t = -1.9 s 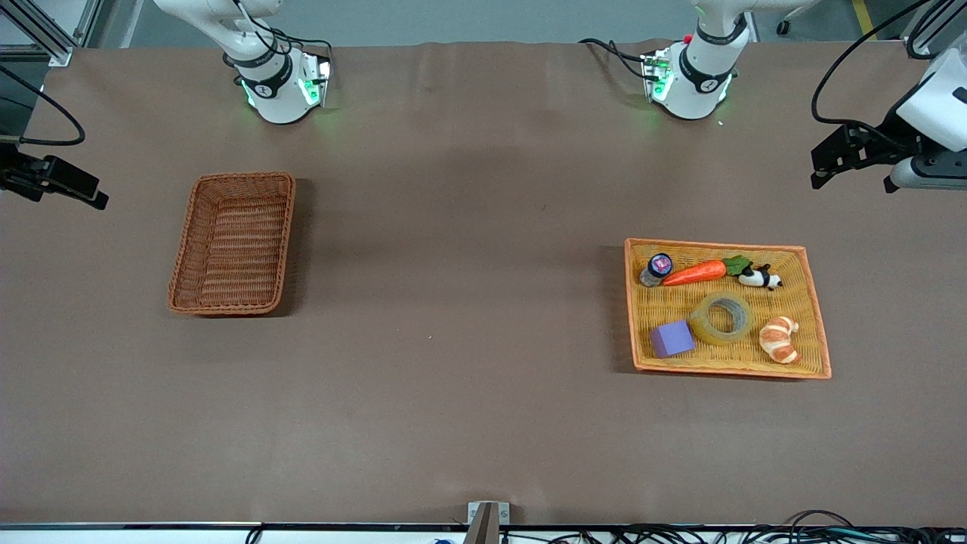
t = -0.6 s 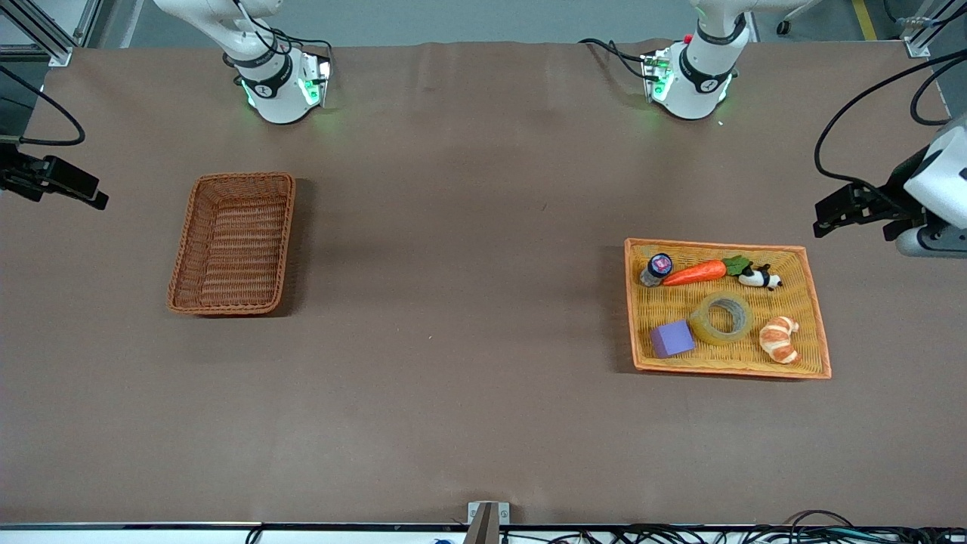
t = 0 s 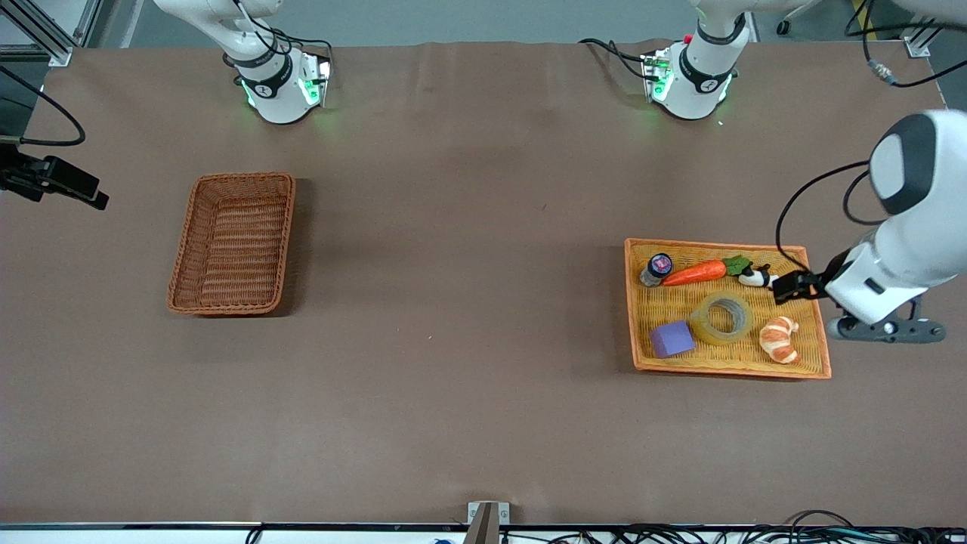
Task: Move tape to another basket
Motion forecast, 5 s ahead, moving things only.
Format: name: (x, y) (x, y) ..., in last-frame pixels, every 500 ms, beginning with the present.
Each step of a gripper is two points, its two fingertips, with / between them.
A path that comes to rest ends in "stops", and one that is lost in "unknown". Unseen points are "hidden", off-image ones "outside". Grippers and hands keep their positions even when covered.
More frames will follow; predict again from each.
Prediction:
yellowish tape roll: (721, 319) (721, 319) (720, 319) (720, 320) (718, 319) (705, 315) (560, 296) (477, 295) (453, 292) stops
robot's left gripper: (779, 300)/(835, 303) (756, 321)/(802, 321) (736, 310)/(776, 310) (732, 316)/(759, 316) (742, 326)/(751, 326) (728, 313)/(739, 313) (569, 286)/(579, 283) (483, 287)/(491, 283) (467, 284)/(475, 280) (458, 287)/(480, 278) (471, 306)/(509, 287)
robot's right gripper: (44, 196)/(103, 203) (44, 196)/(103, 203) (44, 196)/(103, 203) (40, 196)/(99, 203) (37, 196)/(96, 203) (31, 199)/(91, 205) (29, 202)/(90, 206) (28, 202)/(89, 206) (32, 203)/(93, 206) (104, 235)/(162, 231) (222, 274)/(276, 266)

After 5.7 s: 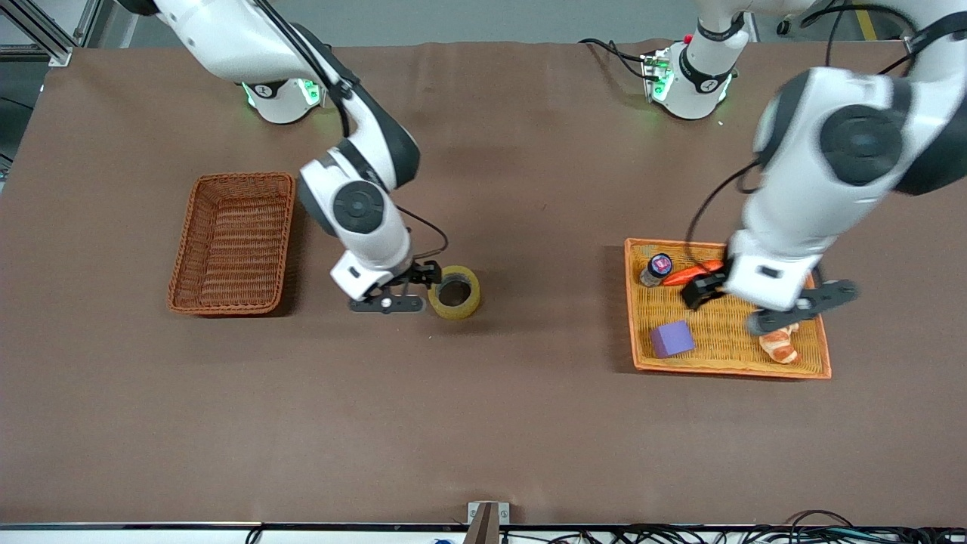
yellowish tape roll: (453, 292) (453, 292) (453, 292) (445, 295) (390, 290) (285, 267) (230, 240) (234, 232) (241, 234) stops
robot's left gripper: (700, 304)/(753, 284) (841, 227)/(902, 223) (859, 199)/(929, 196) (806, 188)/(871, 184) (801, 186)/(862, 183) (820, 186)/(882, 187) (819, 190)/(882, 192) (814, 198)/(876, 200) stops
robot's right gripper: (385, 285)/(428, 285) (411, 289)/(450, 289) (414, 295)/(450, 294) (427, 298)/(436, 298) (379, 294)/(389, 296) (239, 267)/(251, 267) (194, 243)/(205, 242) (210, 237)/(220, 236) (220, 242)/(229, 241) stops

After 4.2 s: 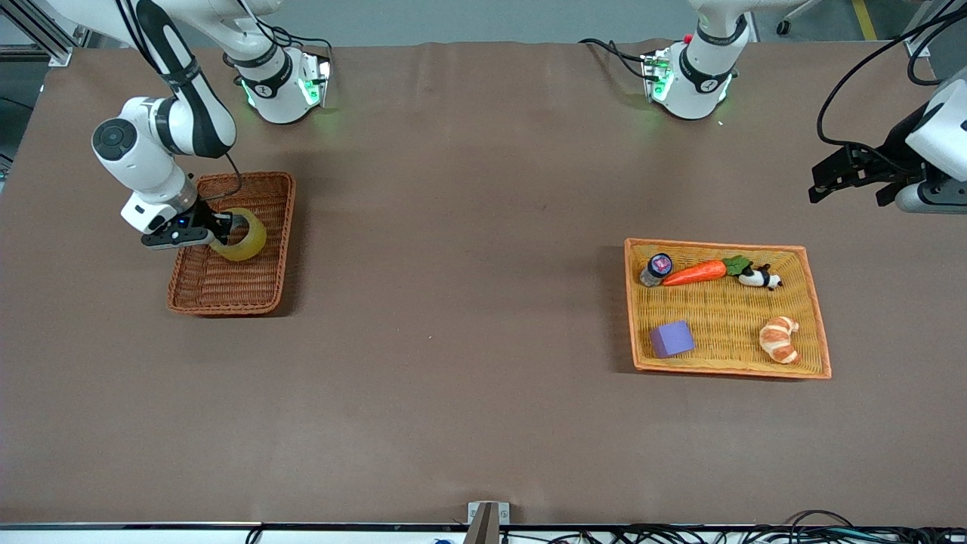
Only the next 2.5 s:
robot's right gripper: (213, 242)/(222, 241) (215, 243)/(224, 242) (210, 245)/(232, 242) (104, 240)/(155, 238) (20, 206)/(80, 210) outside/(48, 185)

